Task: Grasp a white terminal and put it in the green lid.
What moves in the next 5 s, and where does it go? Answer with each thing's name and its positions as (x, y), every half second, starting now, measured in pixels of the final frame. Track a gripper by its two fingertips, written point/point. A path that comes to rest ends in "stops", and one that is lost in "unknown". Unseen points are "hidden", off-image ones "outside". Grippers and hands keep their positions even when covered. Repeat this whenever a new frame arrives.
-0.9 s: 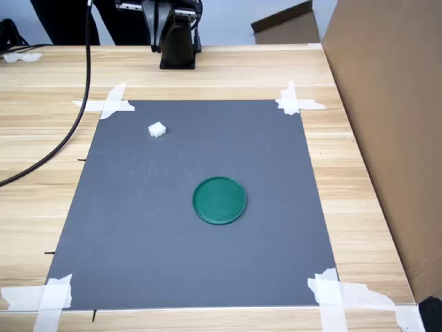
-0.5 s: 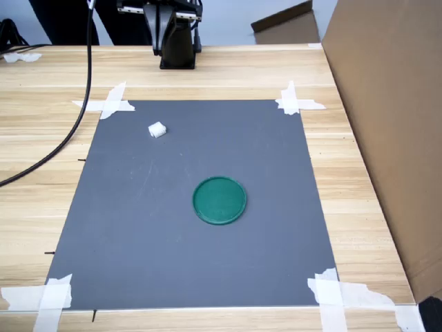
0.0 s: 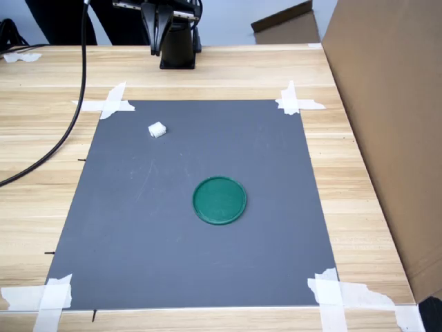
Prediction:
black robot gripper: (153, 55)/(157, 55) (147, 40)/(152, 41) outside outside (131, 51)/(139, 50) (72, 76)/(80, 74) (84, 70)/(90, 68) (132, 80)/(137, 77) (153, 82)/(170, 75) (126, 88)/(158, 80) (139, 113)/(166, 103)

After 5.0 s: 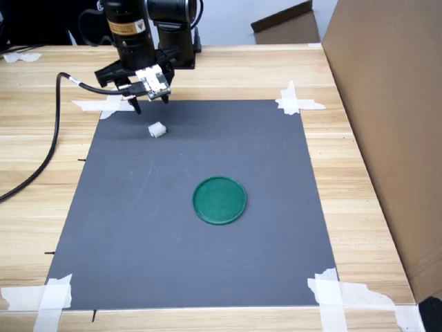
white terminal block: (157, 129) (157, 129) (157, 129) (155, 123) (156, 101) (197, 130) (211, 170) (219, 194) stops
black robot gripper: (139, 113)/(166, 103) (142, 131)/(168, 120) (146, 137)/(172, 125) (146, 129)/(165, 121) (146, 109)/(168, 100) (186, 138)/(208, 127) (202, 177)/(222, 166) (209, 199)/(233, 185) (201, 145)/(229, 132) outside outside

